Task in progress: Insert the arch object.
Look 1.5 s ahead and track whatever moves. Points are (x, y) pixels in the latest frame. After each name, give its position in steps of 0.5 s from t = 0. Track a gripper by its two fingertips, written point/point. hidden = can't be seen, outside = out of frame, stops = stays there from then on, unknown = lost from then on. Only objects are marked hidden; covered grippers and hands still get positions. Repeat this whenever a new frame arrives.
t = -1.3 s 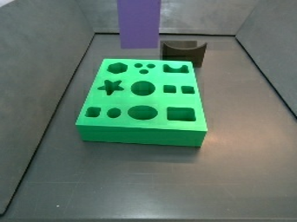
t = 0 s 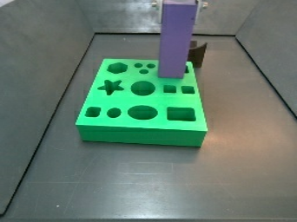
purple arch block: (175, 39) (183, 36) (182, 35) (180, 42)
robot gripper: (160, 23)/(195, 25) (168, 21)/(203, 22) (167, 19)/(202, 21) (167, 29)/(198, 30)

